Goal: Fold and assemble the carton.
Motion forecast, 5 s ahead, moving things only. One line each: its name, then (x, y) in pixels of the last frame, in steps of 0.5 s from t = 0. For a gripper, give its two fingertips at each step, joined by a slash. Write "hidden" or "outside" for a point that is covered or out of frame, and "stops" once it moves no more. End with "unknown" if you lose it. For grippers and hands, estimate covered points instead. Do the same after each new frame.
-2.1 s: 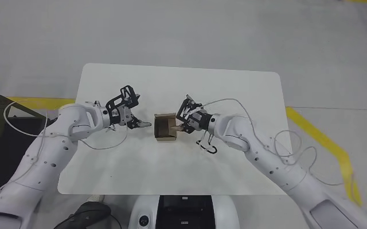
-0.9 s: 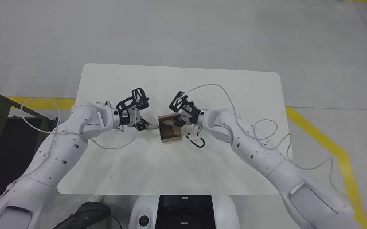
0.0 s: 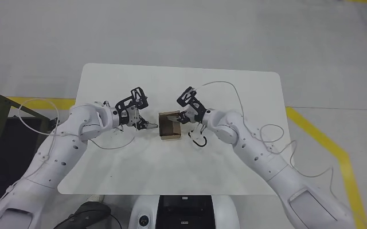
robot's left gripper: (145, 98)/(157, 128) (146, 97)/(158, 126) (151, 96)/(163, 125) (148, 94)/(161, 122) (141, 93)/(156, 120) (141, 93)/(155, 120) (137, 90)/(153, 116) (144, 92)/(159, 119) (149, 97)/(162, 124) (151, 98)/(164, 124) (134, 87)/(150, 112)
robot's right gripper: (166, 119)/(185, 96) (167, 117)/(187, 97) (166, 118)/(186, 98) (166, 115)/(186, 96) (171, 121)/(182, 99) (173, 108)/(173, 108) (172, 113)/(173, 112) (169, 114)/(170, 113) (170, 113)/(170, 112) (169, 113)/(169, 113) (172, 117)/(172, 116)

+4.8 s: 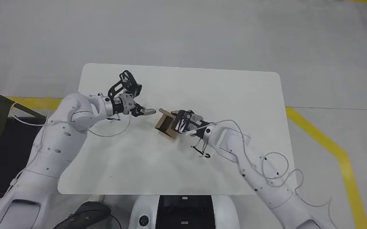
small brown cardboard carton: (169, 125) (171, 129) (171, 133) (167, 141) (167, 143) (166, 141) (165, 142) (167, 140) (170, 136) (168, 134) (168, 134)
robot's left gripper: (140, 87)/(155, 113) (133, 90)/(149, 114) (136, 91)/(151, 116) (137, 92)/(152, 117) (137, 92)/(153, 117) (136, 92)/(152, 116) (140, 94)/(155, 119) (152, 99)/(165, 123) (147, 102)/(157, 129) (155, 103)/(161, 136) (148, 95)/(159, 127)
robot's right gripper: (170, 115)/(171, 114) (171, 126)/(175, 116) (173, 124)/(174, 124) (168, 136)/(174, 120) (163, 147)/(175, 115) (166, 130)/(166, 130) (165, 132)/(166, 132) (168, 130)/(168, 130) (172, 125)/(172, 124) (169, 124)/(169, 123) (168, 125)/(168, 125)

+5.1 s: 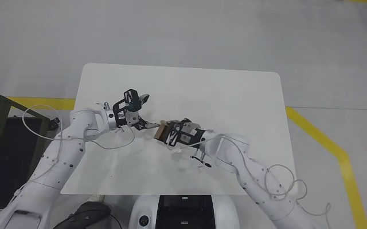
small brown cardboard carton: (167, 134) (165, 134) (164, 134) (163, 134) (163, 134) (163, 135) (161, 138) (159, 142) (158, 143) stops
robot's left gripper: (148, 95)/(159, 127) (147, 94)/(159, 126) (150, 102)/(159, 133) (151, 96)/(162, 127) (159, 102)/(167, 134) (153, 100)/(163, 131) (136, 98)/(147, 129) (134, 96)/(148, 125) (135, 93)/(151, 121) stops
robot's right gripper: (168, 125)/(168, 124) (165, 125)/(165, 125) (164, 124)/(164, 123) (162, 127)/(162, 127) (162, 126)/(162, 125) (161, 129)/(161, 129) (159, 133)/(160, 130) (156, 142)/(158, 131) (152, 153)/(155, 133) (152, 163)/(161, 126) (158, 166)/(168, 131)

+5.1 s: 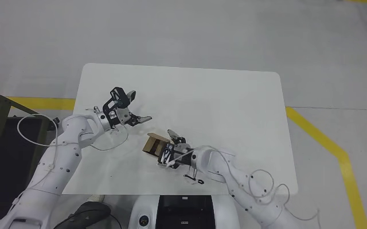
small brown cardboard carton: (157, 146) (155, 146) (155, 142) (169, 134) (175, 133) (168, 141) (160, 145) (153, 149) (152, 150) stops
robot's right gripper: (158, 167)/(168, 132) (156, 168)/(166, 135) (155, 157)/(163, 136) (171, 145)/(180, 126) (172, 144)/(187, 130) (159, 164)/(179, 136) (161, 182)/(171, 148) (155, 182)/(165, 148) (160, 169)/(166, 134) (157, 169)/(160, 135) (155, 168)/(157, 137)

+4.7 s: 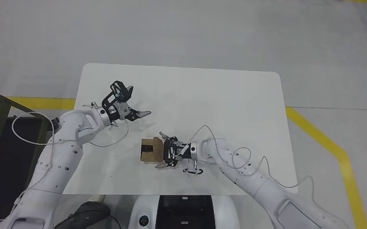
small brown cardboard carton: (152, 150) (149, 149) (158, 141) (165, 137) (168, 137) stops
robot's left gripper: (132, 87)/(150, 114) (131, 87)/(150, 114) (129, 81)/(148, 109) (146, 82)/(161, 114) (160, 86)/(171, 121) (159, 94)/(168, 130) (151, 97)/(161, 131) (156, 91)/(166, 128) (163, 96)/(169, 133) (164, 90)/(170, 128) (166, 91)/(171, 129)
robot's right gripper: (156, 169)/(158, 135) (153, 163)/(155, 140) (160, 149)/(162, 127) (168, 152)/(171, 132) (171, 149)/(174, 129) stops

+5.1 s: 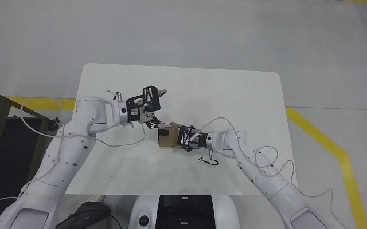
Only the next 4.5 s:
small brown cardboard carton: (169, 135) (169, 131) (172, 131) (172, 131) (170, 128) (168, 126) (166, 129) (162, 131) (159, 132) (158, 131)
robot's left gripper: (165, 90)/(171, 128) (149, 82)/(164, 115) (145, 92)/(160, 122) (150, 92)/(163, 123) (153, 98)/(164, 129) (151, 101)/(162, 130) (149, 102)/(161, 131) (144, 104)/(156, 132) stops
robot's right gripper: (172, 147)/(176, 127) (172, 144)/(176, 123) (177, 144)/(182, 123) (176, 143)/(181, 123) (175, 142)/(181, 122) (173, 148)/(179, 119) (173, 146)/(182, 114) (169, 146)/(175, 114) (165, 152)/(168, 119) (162, 149)/(164, 124)

